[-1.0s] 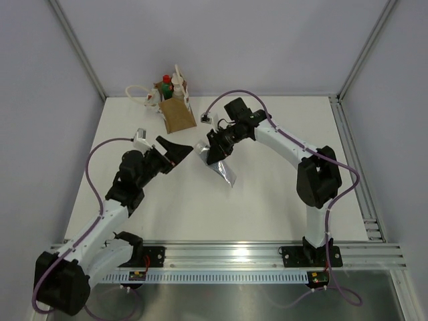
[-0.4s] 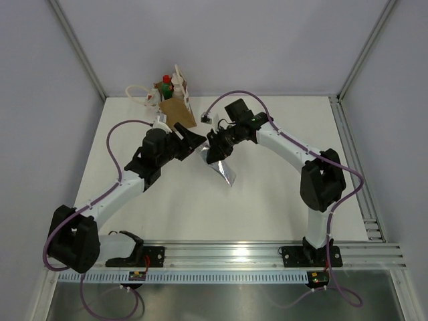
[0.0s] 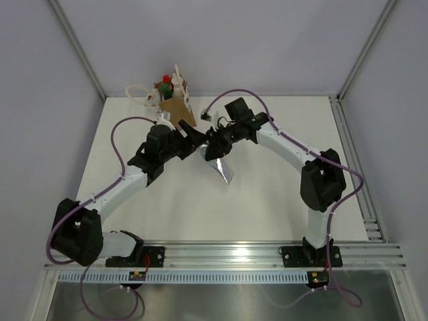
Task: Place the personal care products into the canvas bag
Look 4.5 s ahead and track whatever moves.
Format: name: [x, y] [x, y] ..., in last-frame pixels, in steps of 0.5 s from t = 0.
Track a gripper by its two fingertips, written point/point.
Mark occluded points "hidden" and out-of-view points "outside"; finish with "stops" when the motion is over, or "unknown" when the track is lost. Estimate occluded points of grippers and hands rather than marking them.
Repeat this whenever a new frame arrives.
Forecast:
silver tube: [215, 161] [213, 159] [169, 134] [154, 91] [154, 86] [156, 89] [160, 96] stops
robot's left gripper: [198, 146]/[209, 137] [198, 144]/[206, 139] [158, 123]/[167, 117] [137, 77]/[146, 69] [134, 74]/[141, 66] [135, 75]/[142, 67] [149, 90]/[158, 84] [155, 94]/[172, 84] [134, 67]/[157, 60] [131, 146]/[154, 145]
robot's right gripper: [206, 159]/[208, 157] [200, 159]/[207, 151] [216, 147]/[223, 135] [229, 154]/[236, 143] [232, 152]/[240, 142] [232, 152]/[240, 142] [232, 154]/[240, 144] [233, 155]/[240, 145] [246, 130]/[260, 119] [279, 109]/[303, 103]

